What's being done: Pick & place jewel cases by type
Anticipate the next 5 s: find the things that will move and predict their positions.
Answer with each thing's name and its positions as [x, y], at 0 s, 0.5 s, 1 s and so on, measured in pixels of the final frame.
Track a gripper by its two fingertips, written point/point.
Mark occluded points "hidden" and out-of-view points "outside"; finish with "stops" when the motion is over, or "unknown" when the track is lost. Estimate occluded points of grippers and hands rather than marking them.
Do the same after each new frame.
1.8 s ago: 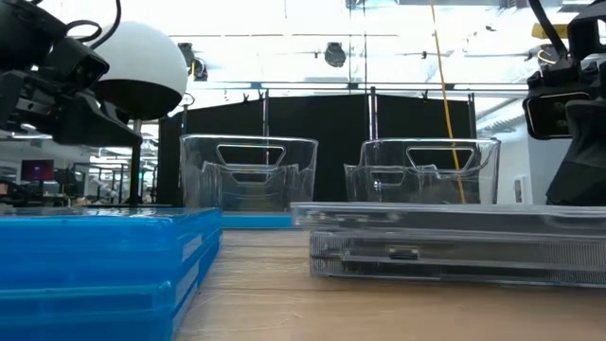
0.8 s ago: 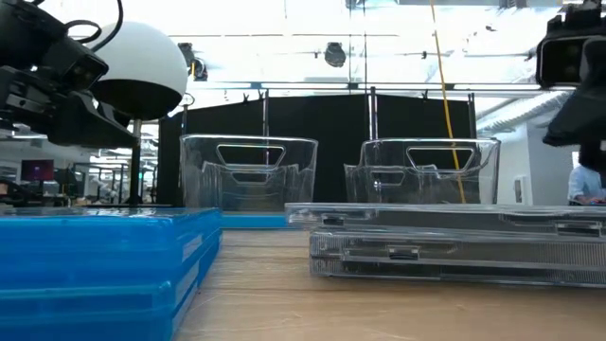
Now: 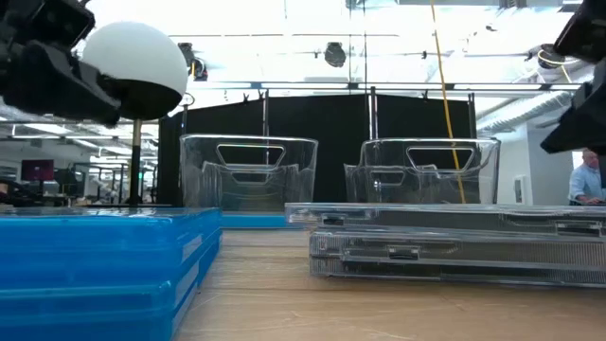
clear jewel case: [454, 219] [454, 219] [454, 219] [454, 219] [454, 219] [454, 219] [461, 219] [461, 219] [461, 219] [465, 216] [468, 214]
left gripper: [114, 124]/[119, 111] [189, 154]/[195, 144] [264, 184]/[270, 178] [300, 196]/[306, 191] [310, 196]/[316, 190] [320, 196]/[326, 189] [294, 216]/[303, 210] [291, 231]/[299, 227] [294, 235]/[304, 230] [311, 223]/[321, 218] [328, 211]/[339, 205]
right gripper: [541, 146]/[549, 152] [519, 112]/[526, 118] [497, 79]/[503, 84] [489, 65]/[494, 70] stops

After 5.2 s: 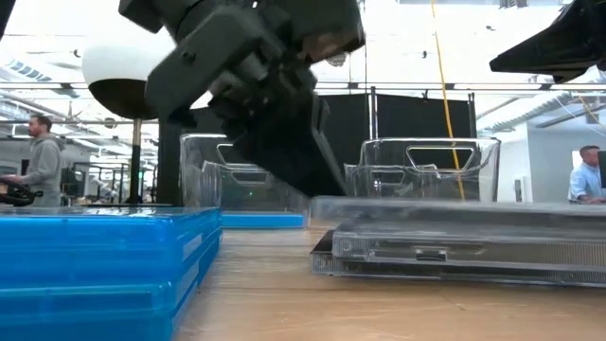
clear jewel case: [470, 213] [476, 218] [480, 219] [483, 219] [487, 219] stops
left gripper: [335, 207]/[346, 200] [349, 202]/[359, 196] [356, 208]/[366, 202] [362, 216]/[371, 210] [376, 209]/[385, 203] [365, 180]/[372, 175] [277, 131]/[282, 125] [174, 92]/[180, 84] [168, 110]/[180, 99] stops
right gripper: [490, 65]/[494, 70] [490, 65]/[494, 70] [490, 65]/[494, 70] [490, 65]/[494, 70] [490, 64]/[494, 69] [490, 64]/[494, 69] [493, 52]/[506, 63] [497, 36]/[523, 55] outside outside outside

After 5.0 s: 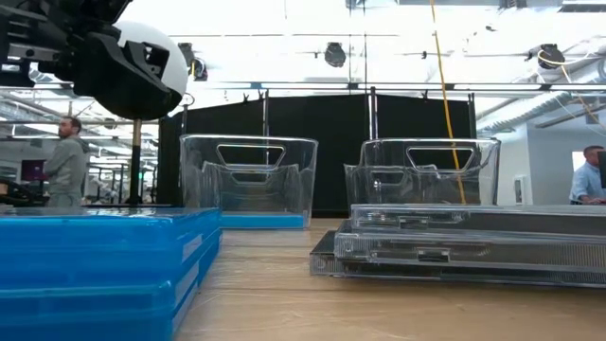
clear jewel case: [491, 219] [491, 219] [491, 219] [491, 219] [491, 219] [487, 219] [453, 227] [353, 262] [365, 270] [364, 270] [358, 270]

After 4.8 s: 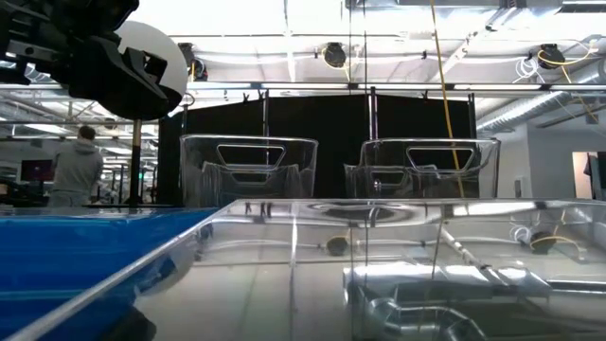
clear jewel case: [363, 270] [350, 269] [339, 269] [339, 269] [335, 270] [365, 235] [395, 200] [424, 165] hidden hidden hidden
blue plastic case: [95, 244] [89, 244] [78, 241] stops
blue plastic case: [97, 301] [89, 296] [76, 284] stops
left gripper: [162, 112]/[181, 99] [162, 112]/[181, 99] [148, 112]/[178, 100] [66, 106]/[151, 106] [19, 95]/[151, 99] outside outside outside outside [70, 47]/[130, 49] [126, 83]/[159, 76]

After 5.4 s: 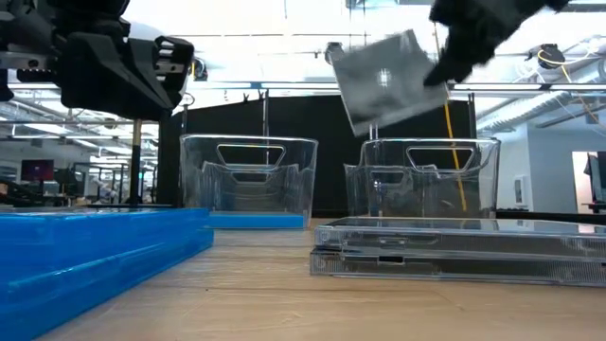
clear jewel case: [390, 82] [406, 144] [413, 176] [422, 183] [422, 184] [421, 188] [421, 188] [418, 196] [414, 218] stops
left gripper: [170, 112]/[182, 98] [171, 122]/[181, 99] [168, 129]/[181, 99] [167, 132]/[181, 99] [167, 133]/[181, 99] [167, 133]/[181, 99] [168, 133]/[181, 99] [169, 132]/[181, 99] [173, 130]/[182, 99] outside [109, 9]/[153, 14]
right gripper: [423, 83]/[431, 81] [435, 140]/[442, 145] [437, 157]/[445, 164] [441, 157]/[450, 165] [439, 157]/[453, 167] [436, 155]/[462, 172] [437, 153]/[466, 172] [446, 141]/[481, 159] [453, 101]/[497, 112] [432, 54]/[471, 69] [422, 52]/[457, 74]

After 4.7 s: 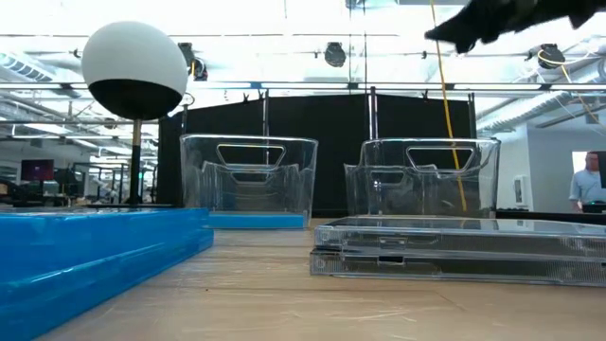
left gripper: outside [96, 18]/[143, 24] [81, 45]/[127, 47] [67, 65]/[112, 59] [11, 62]/[74, 61] [9, 112]/[58, 104] [21, 174]/[48, 157] [33, 237]/[38, 210] [55, 239]/[55, 210] [43, 248]/[62, 210] [35, 251]/[64, 210]
right gripper: [424, 35]/[461, 51] [424, 37]/[459, 65] [418, 9]/[454, 45] [403, 0]/[441, 27] [399, 0]/[436, 11] [381, 10]/[421, 24] [359, 23]/[405, 45] [338, 36]/[388, 66] [338, 23]/[386, 61] stops

